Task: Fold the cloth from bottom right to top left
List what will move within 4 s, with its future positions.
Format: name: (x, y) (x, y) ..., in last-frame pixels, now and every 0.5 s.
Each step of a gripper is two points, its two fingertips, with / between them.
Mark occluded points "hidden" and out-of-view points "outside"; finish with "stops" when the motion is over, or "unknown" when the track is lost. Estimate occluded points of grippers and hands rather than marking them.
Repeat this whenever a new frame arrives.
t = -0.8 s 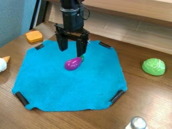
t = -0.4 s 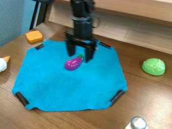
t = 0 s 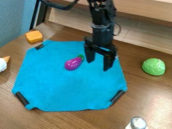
blue cloth: (70, 77) (70, 77) (70, 77) (70, 77) (71, 78) (73, 79) (66, 72) (63, 69) (60, 67)
purple toy eggplant: (74, 63) (74, 63) (74, 63) (75, 63) (77, 64) (82, 66) (82, 66) hidden hidden
black robot gripper: (91, 62)/(106, 71) (107, 81)/(121, 94) (109, 92)/(122, 106) (111, 97)/(122, 110) (117, 100)/(119, 101) (118, 88)/(120, 89) (93, 60)/(95, 60) (75, 53)/(77, 53) (57, 46)/(59, 47)

